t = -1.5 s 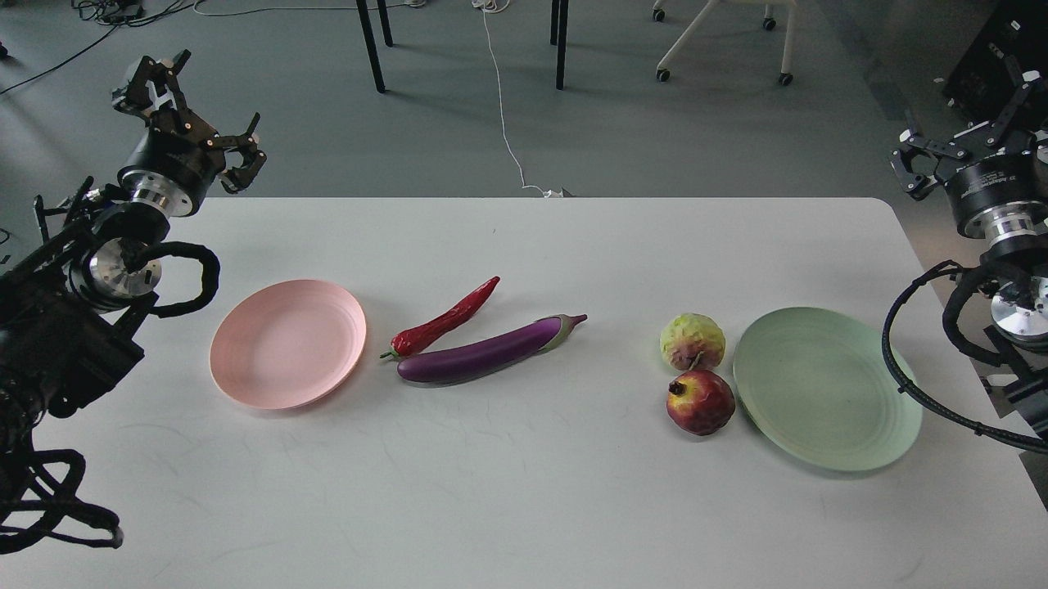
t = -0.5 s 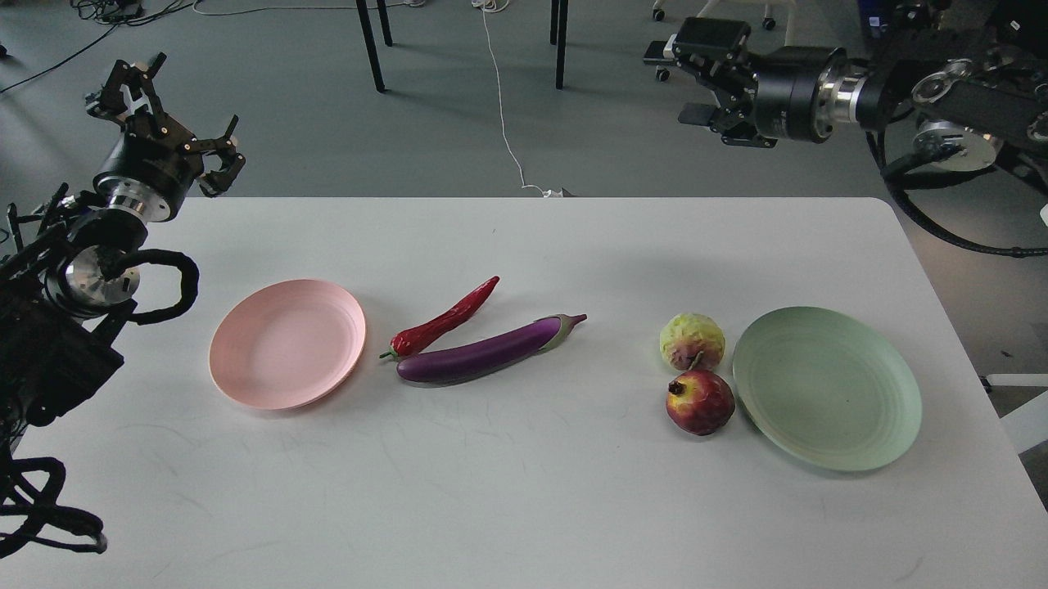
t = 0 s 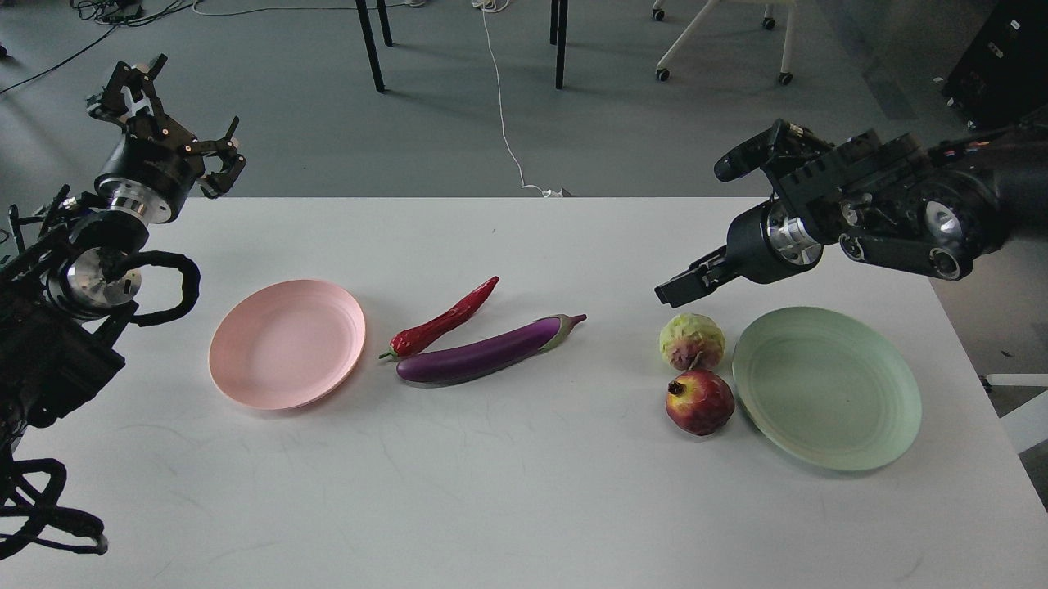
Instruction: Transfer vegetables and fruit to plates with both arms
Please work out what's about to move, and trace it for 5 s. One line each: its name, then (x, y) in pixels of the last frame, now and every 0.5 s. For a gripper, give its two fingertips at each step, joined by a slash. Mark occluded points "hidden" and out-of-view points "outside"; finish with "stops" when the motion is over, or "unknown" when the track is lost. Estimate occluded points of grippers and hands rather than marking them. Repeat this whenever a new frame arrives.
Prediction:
yellow-green round fruit: (693, 342) (721, 317) (749, 293) (799, 295) (818, 320) (837, 346) (843, 355) stops
red pomegranate: (701, 402) (701, 402) (701, 402) (701, 402) (701, 402) (701, 402) (701, 384) (702, 337) (778, 322) (784, 359) (780, 380)
robot's left gripper: (165, 57)/(236, 112) (166, 59)/(236, 114) (160, 58)/(230, 113) (153, 62)/(224, 117) (151, 61)/(222, 117) (149, 63)/(220, 118) (126, 69)/(199, 124) (114, 77)/(186, 132) (119, 78)/(191, 133) (122, 78)/(193, 133) (114, 70)/(186, 127)
robot's right gripper: (669, 293)/(716, 264) (689, 353)/(725, 327) (691, 325)/(713, 310) (839, 332)/(870, 318) (844, 352)/(901, 330) (691, 313)/(740, 286) (664, 404)/(706, 369) (681, 401)/(703, 376) (773, 342)/(800, 315) (801, 406)/(847, 370) (758, 266)/(812, 247)

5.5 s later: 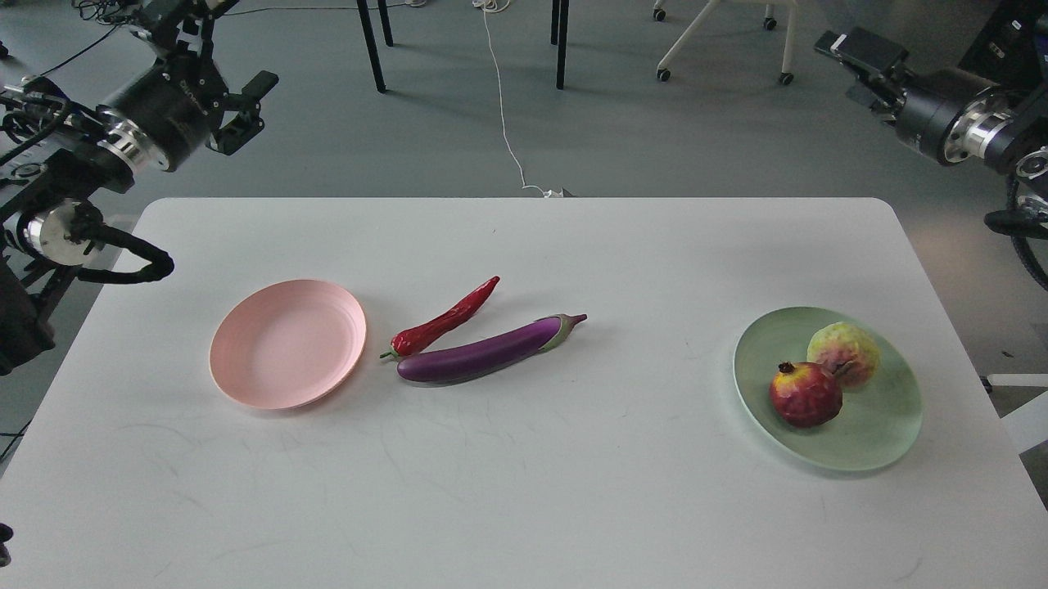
purple eggplant: (488, 352) (488, 352) (488, 352) (482, 346) (401, 276) (283, 330) (301, 343) (293, 340) stops
red chili pepper: (442, 322) (442, 322) (442, 322) (442, 322) (442, 322) (442, 322) (442, 322) (442, 322) (443, 323) (367, 320) (266, 314)
robot's left gripper: outside/(274, 72) (513, 142)/(483, 169) (522, 370)/(495, 334) (494, 369)/(487, 361) (394, 296)/(385, 290) (301, 354)/(262, 337) (314, 303)/(275, 285) (467, 323)/(443, 294) (436, 345)/(429, 337) (388, 299)/(381, 292) (263, 356)/(229, 333)
robot's right gripper: (823, 48)/(853, 92) (1005, 9)/(940, 82) outside/(981, 96) outside/(980, 108) outside/(989, 116) outside/(987, 122) outside/(986, 133) outside/(986, 143) outside/(983, 150) outside/(992, 148) outside/(981, 146)

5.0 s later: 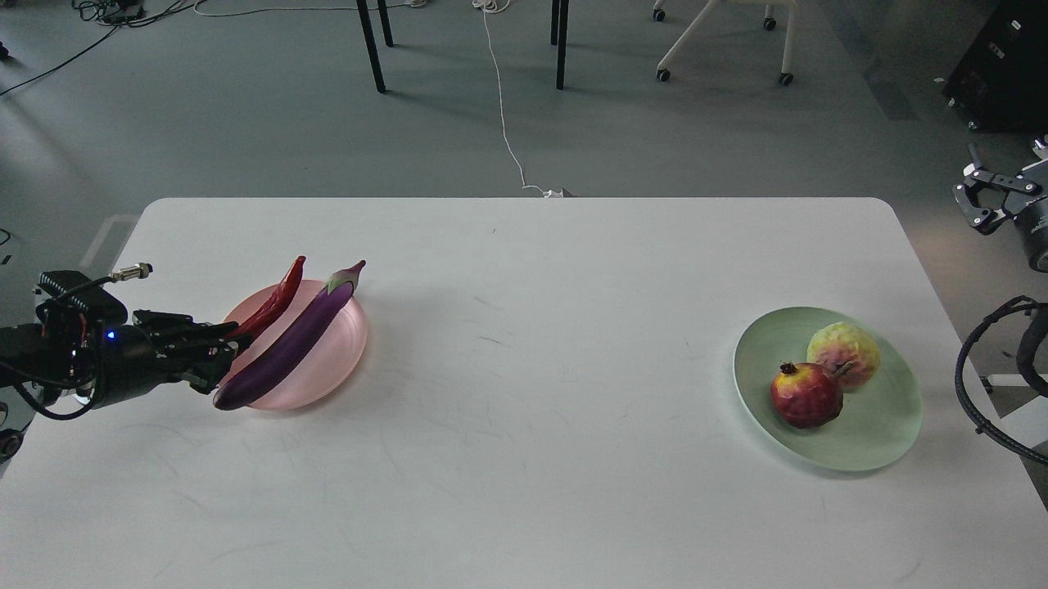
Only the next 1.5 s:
red chili pepper: (264, 314) (268, 321) (272, 328) (275, 334)
robot's left gripper: (263, 356)/(229, 333) (271, 252)/(221, 242) (229, 5)/(249, 75) (233, 39)/(288, 101)
robot's right gripper: outside/(981, 146) outside/(988, 141) outside/(996, 101) (1020, 80)/(925, 118)

